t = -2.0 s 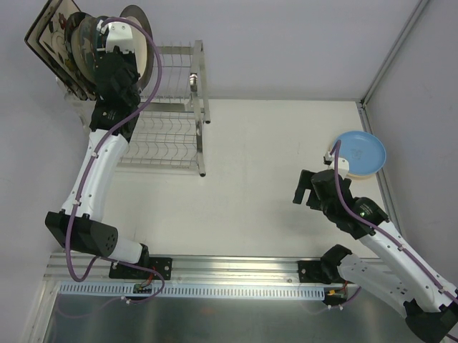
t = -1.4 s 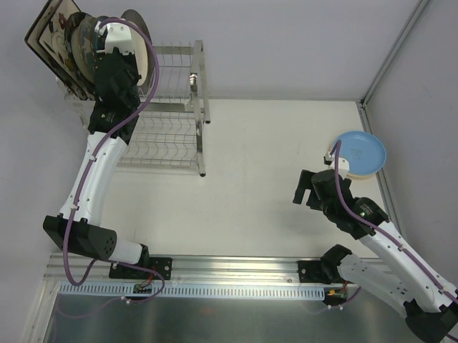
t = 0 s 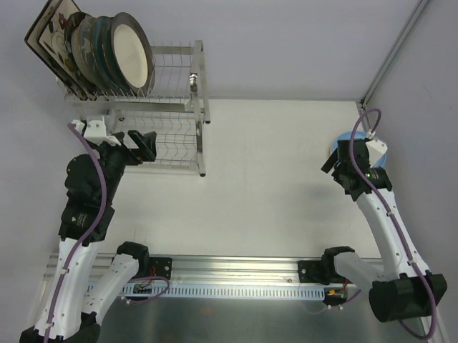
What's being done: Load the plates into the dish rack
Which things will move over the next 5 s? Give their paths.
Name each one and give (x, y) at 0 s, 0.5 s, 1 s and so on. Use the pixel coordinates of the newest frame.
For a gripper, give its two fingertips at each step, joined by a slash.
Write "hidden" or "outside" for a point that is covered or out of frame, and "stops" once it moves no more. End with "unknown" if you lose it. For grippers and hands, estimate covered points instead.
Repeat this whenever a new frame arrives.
blue plate: (359, 153) (359, 153) (359, 153) (359, 153) (359, 153) (358, 151) (324, 145) (293, 147) (286, 147) (281, 145) (269, 150)
cream plate with bear print: (357, 155) (357, 155) (357, 155) (357, 155) (357, 155) (356, 152) (323, 146) (291, 149) (284, 151) stops
orange plate: (356, 156) (356, 156) (356, 156) (356, 156) (356, 156) (356, 154) (323, 148) (291, 151) (283, 153) stops
robot's left gripper: (124, 131)/(155, 131) (146, 175)/(171, 177) (153, 182)/(177, 184) (154, 182)/(178, 184) (154, 183)/(178, 185) (154, 183)/(178, 185) (155, 183)/(178, 185) (156, 182)/(179, 185) (160, 183)/(182, 185) (167, 180)/(188, 179) (179, 176)/(199, 173)
robot's right gripper: (333, 168)/(357, 185) (357, 170)/(371, 188) (367, 157)/(377, 170) (372, 166)/(380, 177) (372, 169)/(379, 177) (373, 170)/(374, 171) (341, 159)/(342, 159) (311, 158)/(312, 159) (311, 154)/(312, 154) (308, 148)/(309, 148) (290, 156)/(290, 156)

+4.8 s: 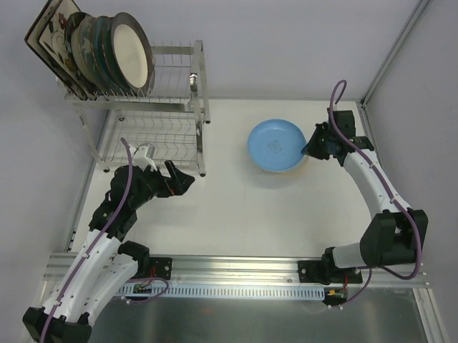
blue plate: (277, 145) (261, 156) (245, 166) (231, 176) (231, 176) (229, 172) (222, 152) (207, 89) (170, 37) (146, 27) (146, 44)
robot's left gripper: (174, 178)/(194, 177) (186, 173)/(204, 171) (203, 175)/(220, 174) (207, 174)/(216, 173) (209, 174)/(212, 173) (208, 173)/(210, 173) (200, 154)/(202, 155) (182, 98)/(185, 99) (147, 33)/(151, 33) (112, 30)/(117, 29) (126, 45)/(130, 45)
robot's right gripper: (303, 151)/(304, 151) (277, 161)/(277, 161) (261, 168)/(261, 168) (259, 172)/(259, 172) (259, 172)/(259, 172) (255, 172)/(266, 171) (265, 173)/(286, 171) (280, 176)/(304, 174) (280, 178)/(304, 176) stops

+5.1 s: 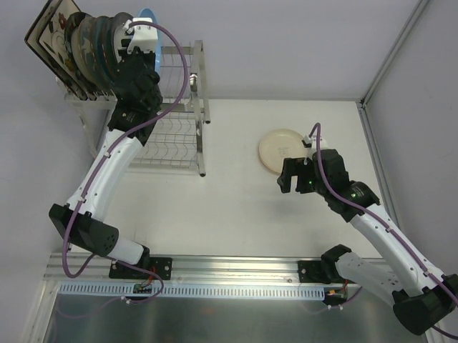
blue plate: (147, 49) (149, 55) (150, 59) stops
robot's left gripper: (128, 47)/(132, 47) (131, 53)/(135, 53) (133, 57)/(142, 57) (125, 55)/(153, 56) (117, 59)/(155, 59) (128, 106)/(161, 109) (155, 166)/(180, 170) (164, 183)/(187, 187) stops
robot's right gripper: (279, 180)/(304, 177) (279, 182)/(304, 179) (279, 182)/(304, 179) (279, 182)/(304, 179) (280, 180)/(305, 178) (291, 170)/(316, 174) (301, 166)/(322, 174) (306, 148)/(316, 151) (304, 146)/(311, 147) (306, 148)/(308, 148) (309, 148)/(309, 148)

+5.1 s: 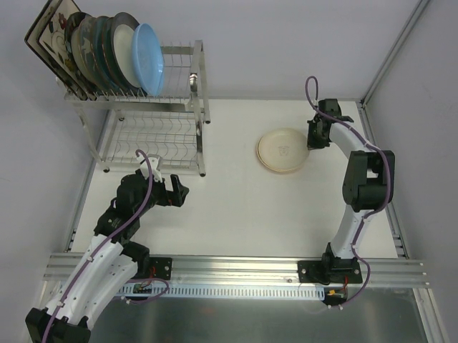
robot's right gripper: (310, 148)/(310, 148) (309, 149)/(309, 149) (309, 162)/(309, 162) (308, 162)/(312, 163) (304, 163)/(310, 166) (305, 163)/(307, 164) (306, 164)/(307, 165) (308, 165)/(308, 165) (307, 168)/(308, 168) (307, 165)/(307, 166) (309, 153)/(309, 153)

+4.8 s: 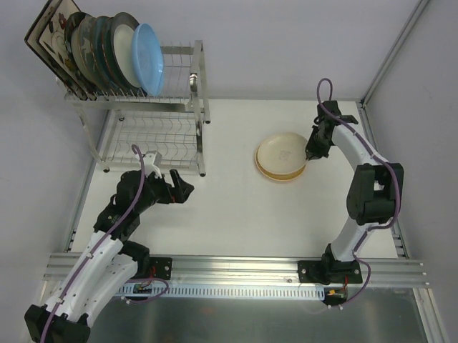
cream plate with bear print: (284, 153) (271, 158) (258, 163) (250, 170) (247, 172) (246, 173) (244, 172) (241, 161) (234, 119) (211, 59) (169, 29)
robot's left gripper: (172, 184)/(193, 186) (176, 178)/(196, 178) (194, 175)/(213, 175) (207, 173)/(227, 173) (218, 174)/(235, 174) (224, 172)/(231, 172) (225, 171)/(228, 172) (222, 160)/(225, 161) (215, 121)/(218, 123) (192, 55)/(196, 56) (146, 36)/(150, 36)
robot's right gripper: (308, 158)/(309, 159) (306, 156)/(306, 156) (288, 166)/(288, 166) (276, 172)/(276, 172) (274, 171)/(274, 171) (273, 172)/(273, 172) (270, 173)/(275, 173) (272, 173)/(292, 172) (287, 178)/(311, 177) (289, 181)/(314, 182) (289, 182)/(314, 182)

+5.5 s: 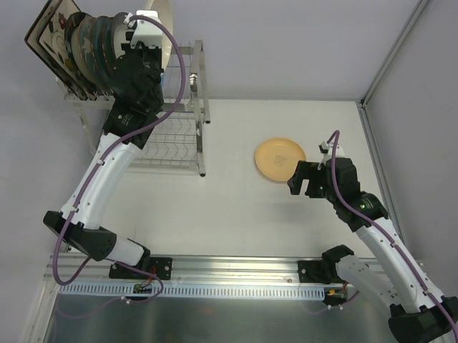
cream plate with bear print: (159, 29) (159, 43) (159, 54) stops
robot's left gripper: (138, 39)/(143, 39) (142, 50)/(146, 50) (143, 53)/(148, 54) (144, 56)/(158, 57) (135, 52)/(167, 53) (127, 59)/(164, 61) (134, 102)/(167, 106) (153, 159)/(178, 161) (164, 182)/(186, 181) (171, 188)/(191, 186) (174, 190)/(194, 188)
robot's right gripper: (289, 182)/(314, 182) (290, 181)/(315, 182) (290, 182)/(315, 182) (290, 182)/(314, 183) (289, 182)/(314, 183) (290, 177)/(315, 180) (303, 170)/(323, 183) (298, 167)/(313, 181) (294, 166)/(303, 176) (296, 169)/(297, 170) (295, 174)/(296, 174)

